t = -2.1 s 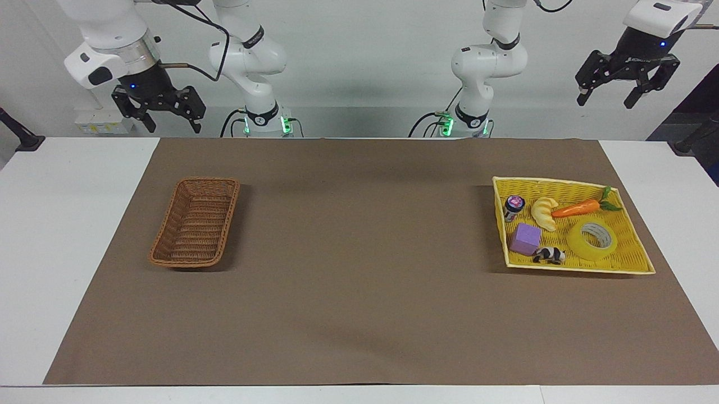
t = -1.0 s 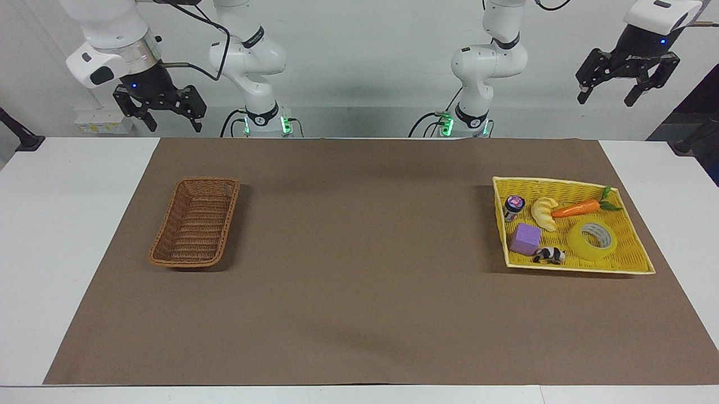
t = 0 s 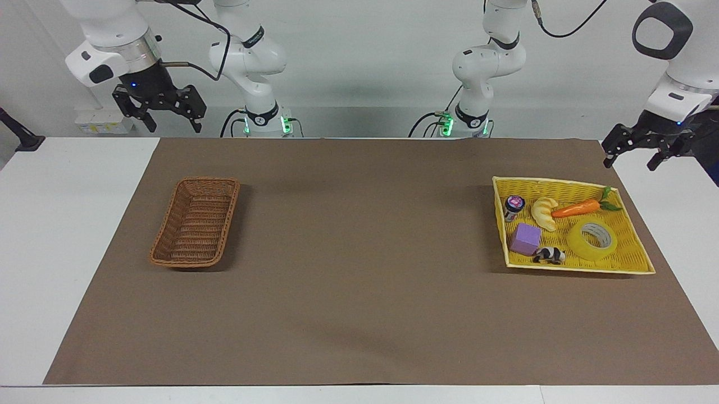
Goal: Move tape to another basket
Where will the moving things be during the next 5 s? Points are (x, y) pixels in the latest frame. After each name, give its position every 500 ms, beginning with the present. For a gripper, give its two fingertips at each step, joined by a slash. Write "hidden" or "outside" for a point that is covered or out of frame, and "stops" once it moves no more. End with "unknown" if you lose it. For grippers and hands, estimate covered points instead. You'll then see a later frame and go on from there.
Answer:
yellow tape roll: (592, 239) (592, 239) (592, 239) (592, 239) (589, 236) (579, 220) (505, 213) (435, 215) (404, 209) (390, 207) (377, 205)
robot's left gripper: (610, 166)/(651, 168) (609, 202)/(647, 204) (605, 227)/(638, 229) (596, 235)/(624, 237) (604, 240)/(611, 241) (593, 224)/(601, 225) (515, 220)/(523, 221) (444, 219)/(451, 220) (417, 213)/(424, 214) (402, 210)/(409, 211) (386, 207)/(393, 208)
robot's right gripper: (155, 129)/(197, 129) (169, 132)/(210, 129) (198, 145)/(235, 133) (218, 150)/(252, 132) (252, 167)/(282, 148) (290, 181)/(320, 162) (315, 181)/(344, 163) (337, 190)/(366, 174) (343, 206)/(371, 188) (351, 211)/(377, 193) (359, 219)/(379, 207)

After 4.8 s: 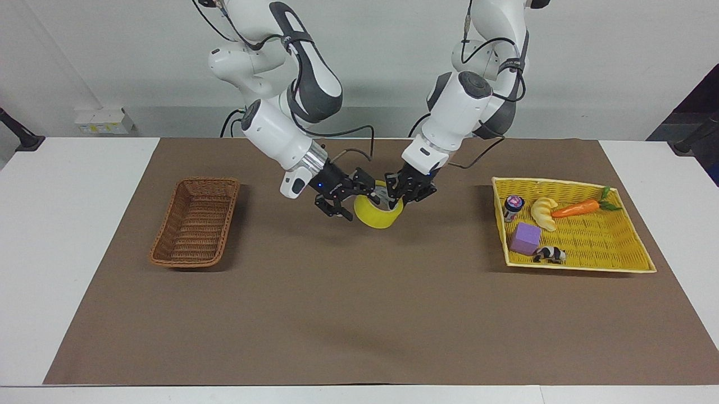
yellow tape roll: (379, 205) (374, 204) (377, 204) (373, 207) (333, 215) (288, 220) (235, 215) (199, 209) stops
robot's left gripper: (391, 208)/(398, 209) (386, 208)/(393, 209) (387, 208)/(410, 211) (441, 194)/(471, 196) (485, 188)/(519, 191) (538, 187)/(578, 190) (564, 159)/(607, 161) (567, 152)/(611, 154) stops
robot's right gripper: (353, 218)/(378, 203) (367, 217)/(377, 212) (373, 215)/(373, 215) (369, 217)/(369, 217) (335, 225)/(335, 225) (282, 229)/(282, 229) (226, 224)/(226, 224) (184, 210)/(184, 210) (188, 208)/(196, 208) (175, 205)/(205, 207) (173, 205)/(203, 207)

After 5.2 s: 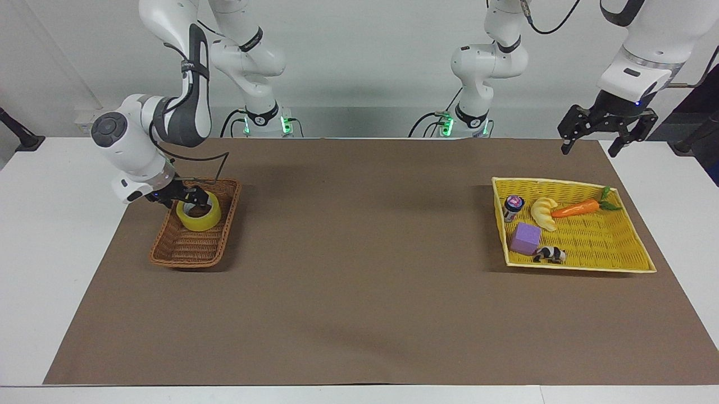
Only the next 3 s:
robot's right gripper: (172, 206)/(203, 208) (151, 213)/(187, 215) (169, 201)/(209, 202) (166, 159)/(209, 158) (167, 148)/(209, 148) stops

